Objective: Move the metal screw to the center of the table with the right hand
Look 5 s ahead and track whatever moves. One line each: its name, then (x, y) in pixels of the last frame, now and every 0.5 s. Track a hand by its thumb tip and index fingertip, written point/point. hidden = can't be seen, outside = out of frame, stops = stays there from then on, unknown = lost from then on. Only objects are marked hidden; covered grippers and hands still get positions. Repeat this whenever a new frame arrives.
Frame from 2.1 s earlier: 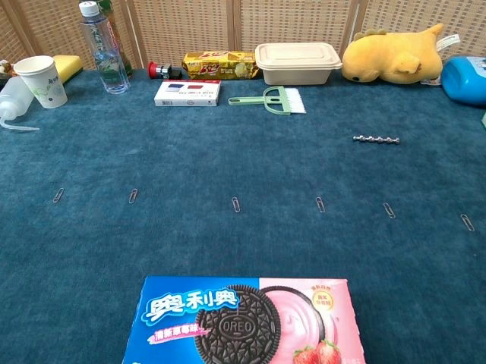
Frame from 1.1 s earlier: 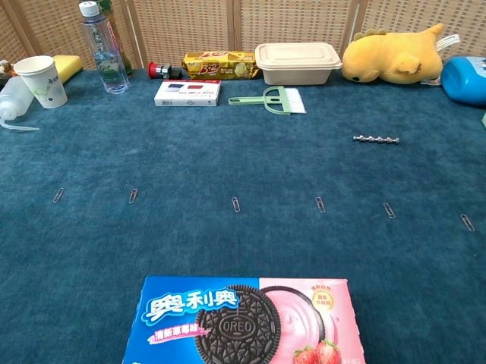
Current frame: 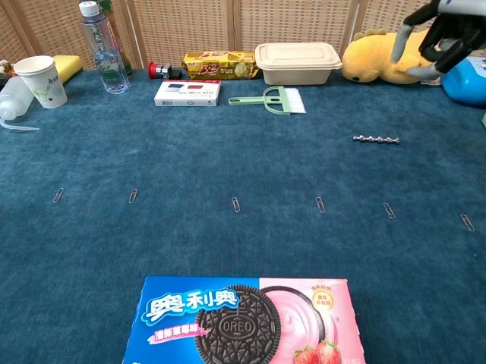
beaded metal screw: (376, 140) (376, 140) (376, 140) (376, 140) (376, 140) (376, 140) (376, 141) (376, 141) (376, 142) (375, 140) (351, 128)
right robot hand: (407, 71)/(394, 61) (385, 98)/(381, 94) (377, 118)/(371, 113) (367, 132)/(363, 126) (369, 136)/(365, 130) (369, 144)/(365, 138) (365, 147)/(363, 140) (361, 146)/(361, 140) (361, 148)/(362, 142) (360, 143)/(362, 138) (350, 125)/(350, 118)

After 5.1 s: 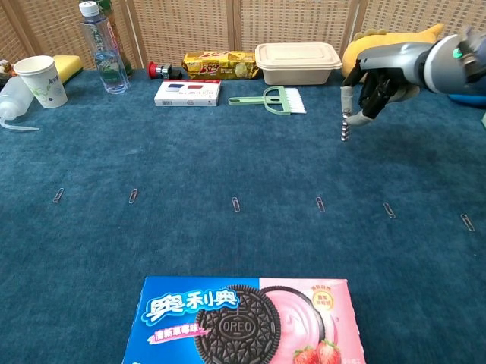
beaded metal screw: (345, 125) (343, 155) (333, 182) (328, 187) (343, 180) (395, 161) (453, 184) (478, 202) (477, 199) (415, 135) (360, 109)
metal paper clip: (320, 205) (320, 205) (320, 205) (322, 202) (334, 194) (383, 176) (437, 198) (462, 211) (461, 209) (409, 147) (359, 122)
metal paper clip: (467, 222) (467, 222) (467, 222) (467, 222) (467, 222) (467, 222) (467, 222) (467, 222) (463, 213) (410, 149) (360, 124)
right robot hand: (347, 121)/(347, 113) (348, 151)/(347, 141) (339, 179)/(336, 168) (334, 184)/(332, 175) (349, 178)/(347, 169) (404, 158)/(402, 148) (464, 181)/(463, 171) (483, 197)/(483, 187) (484, 195)/(484, 185) (420, 133)/(423, 123) (360, 109)/(364, 100)

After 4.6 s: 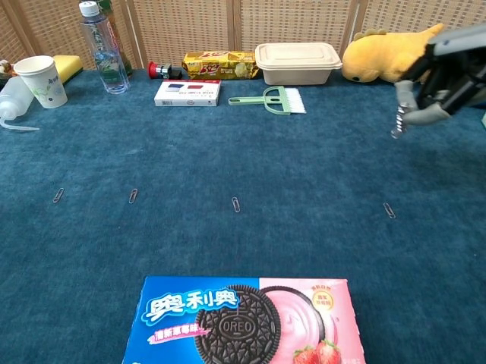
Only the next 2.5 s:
beaded metal screw: (400, 119) (350, 106) (329, 142) (327, 162) (325, 179) (325, 179)
metal paper clip: (396, 132) (350, 120) (330, 155) (335, 161) (339, 166) (339, 166)
metal paper clip: (397, 133) (351, 121) (330, 155) (335, 161) (339, 166) (339, 166)
right robot hand: (404, 118)/(408, 108) (349, 106)/(353, 98) (350, 99)/(336, 93) (421, 91)/(403, 65) (478, 84)/(456, 42) outside

